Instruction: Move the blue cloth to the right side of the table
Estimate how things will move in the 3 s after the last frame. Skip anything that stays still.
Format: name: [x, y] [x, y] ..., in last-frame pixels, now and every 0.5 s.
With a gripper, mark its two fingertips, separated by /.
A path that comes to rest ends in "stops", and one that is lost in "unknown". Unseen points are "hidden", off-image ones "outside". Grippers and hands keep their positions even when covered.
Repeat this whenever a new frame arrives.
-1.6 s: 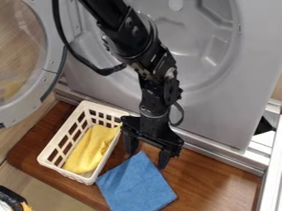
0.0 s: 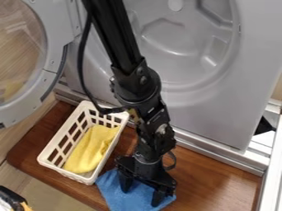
blue cloth: [135, 189] [159, 185] [184, 182] [210, 181] [213, 184] [210, 190] [210, 190]
black robot gripper: [125, 192]/[155, 206] [151, 187]/[180, 202] [176, 184]/[205, 200] [202, 181]/[231, 199] [204, 178]/[234, 197] [197, 170]/[230, 192] [192, 166]/[226, 189]

